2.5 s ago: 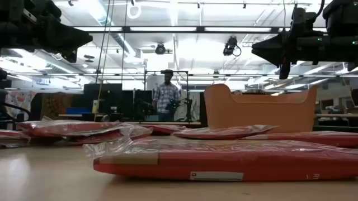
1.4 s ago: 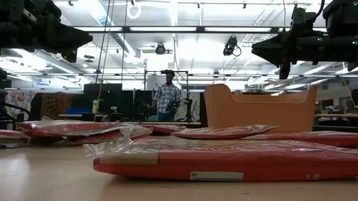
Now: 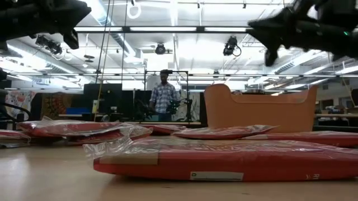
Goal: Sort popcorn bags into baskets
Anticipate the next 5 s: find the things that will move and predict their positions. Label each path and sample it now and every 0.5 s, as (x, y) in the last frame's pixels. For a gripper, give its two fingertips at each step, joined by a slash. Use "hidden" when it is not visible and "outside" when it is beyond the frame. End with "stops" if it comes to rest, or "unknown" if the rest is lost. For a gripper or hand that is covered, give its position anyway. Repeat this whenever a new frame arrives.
red popcorn bag: (224, 133) (224, 133) (224, 133) (224, 133) (224, 133) (224, 133) (223, 133) (219, 119) (205, 91) (198, 70) (195, 57)
robot's left gripper: (92, 10)/(90, 6) (108, 14)/(105, 9) (127, 23)/(120, 10) (136, 23)/(130, 10) (137, 26)/(133, 14) (137, 26)/(133, 14) (137, 26)/(133, 14) (138, 8)/outside (132, 24)/(131, 18) (127, 18)/(127, 11) (125, 13)/(126, 6)
robot's right gripper: (245, 24)/(243, 30) (221, 47)/(220, 50) (229, 67)/(226, 69) (229, 96)/(220, 93) (229, 128)/(218, 112) (223, 140)/(213, 123) (225, 144)/(219, 134) (220, 113)/(220, 112) (206, 40)/(206, 40) (203, 28)/(203, 28) (199, 30)/(199, 30)

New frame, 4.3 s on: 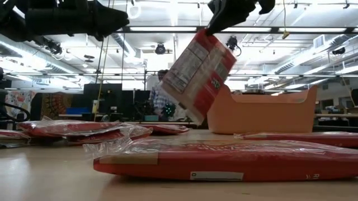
red popcorn bag: (199, 75) (196, 62) (209, 63) (228, 62) (234, 64) (232, 72) (232, 73) (231, 72) (228, 75) (219, 87) (226, 95)
robot's left gripper: (129, 21)/(128, 15) (126, 12)/(125, 4) (125, 18)/(127, 14) (122, 10)/(124, 8) (122, 11)/(124, 7) (122, 10)/(123, 6) (122, 11)/(123, 7) (122, 10)/(123, 6) (122, 7)/(122, 2) stops
robot's right gripper: (205, 34)/(205, 34) (199, 28)/(199, 28) (211, 36)/(211, 36) (232, 36)/(232, 36) (231, 26)/(231, 26) (235, 47)/(235, 47) (232, 46)/(232, 45) (231, 41)/(231, 41) (225, 45)/(225, 45) (211, 58)/(210, 58) (221, 68)/(221, 68)

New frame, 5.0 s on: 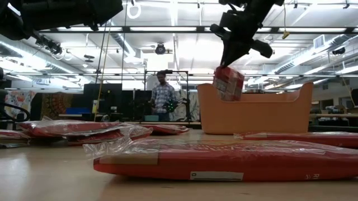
red popcorn bag: (226, 95) (229, 94) (213, 85) (225, 93) (234, 99) hidden hidden hidden hidden hidden hidden
robot's left gripper: (123, 7)/(123, 2) (123, 7)/(123, 2) (123, 7)/(122, 1) (123, 7)/(122, 1) (123, 7)/(122, 1) (122, 0)/outside (138, 39)/(138, 35) (142, 79)/(145, 77) (151, 102)/(155, 103) (158, 117)/(160, 119) (159, 122)/(160, 126)
robot's right gripper: (221, 68)/(221, 68) (221, 65)/(221, 65) (206, 55)/(205, 55) (215, 70)/(214, 70) (243, 81)/(242, 81) (276, 84)/(268, 83) (267, 72)/(264, 71) (248, 56)/(247, 55) (237, 48)/(237, 49) (218, 28)/(218, 29) (226, 30)/(224, 31)

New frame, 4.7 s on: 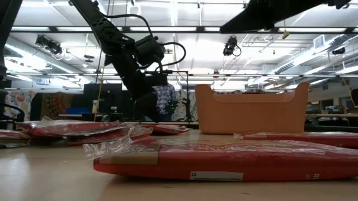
red popcorn bag: (155, 128) (155, 128) (155, 128) (154, 119) (153, 104) (160, 84) (191, 63) (217, 61) (230, 73) (243, 85) hidden
robot's left gripper: (157, 120)/(159, 123) (159, 124)/(159, 129) (156, 127)/(156, 132) (155, 119)/(155, 119) (156, 90)/(156, 90) (159, 73)/(159, 73) (189, 34)/(189, 34) (220, 41)/(220, 41) (231, 63)/(231, 63) (233, 71)/(234, 71) (238, 73)/(238, 73)
robot's right gripper: (220, 31)/(220, 33) (233, 31)/(231, 31) (235, 35)/(233, 36) (235, 35)/(234, 35) (235, 37)/(233, 37) (233, 34)/(232, 33) (228, 35)/(228, 35) (236, 34)/(236, 33) (240, 41)/(240, 40) stops

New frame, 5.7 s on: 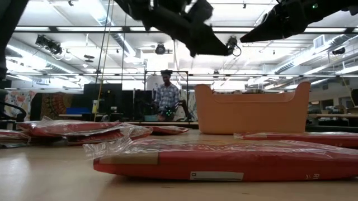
robot's left gripper: (227, 52)/(228, 50) (196, 46)/(197, 45) (166, 44)/(166, 43) (146, 33)/(145, 32) (144, 33)/(143, 32) (142, 33)/(141, 31) (141, 33)/(140, 32) (133, 36)/(132, 35) (114, 34)/(113, 33) (106, 40)/(105, 39) (107, 45)/(106, 42)
robot's right gripper: (241, 41)/(240, 41) (221, 34)/(220, 34) (190, 43)/(190, 43) (170, 59)/(171, 59) (173, 49)/(173, 49) (173, 49)/(173, 49) (173, 50)/(174, 50) (164, 60)/(165, 60) (138, 81)/(140, 80) (136, 118)/(140, 111) (149, 134)/(150, 127)

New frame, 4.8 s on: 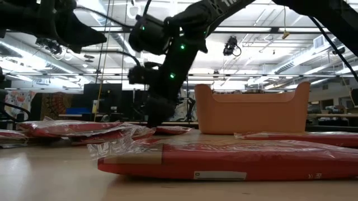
red popcorn bag: (160, 131) (161, 130) (165, 130) (166, 131) (166, 131) (167, 130) (165, 120) (174, 115) (182, 132) stops
robot's left gripper: (107, 40)/(106, 38) (108, 48)/(107, 46) (109, 41)/(108, 40) (110, 40)/(109, 39) stops
robot's right gripper: (147, 131)/(150, 123) (151, 134)/(151, 131) (151, 129)/(151, 129) (145, 114)/(145, 113) (162, 131)/(164, 121) (171, 141)/(172, 136) (172, 120)/(172, 120) (179, 91)/(179, 91) (186, 79)/(186, 79) (189, 111)/(187, 108) (198, 138)/(194, 128)

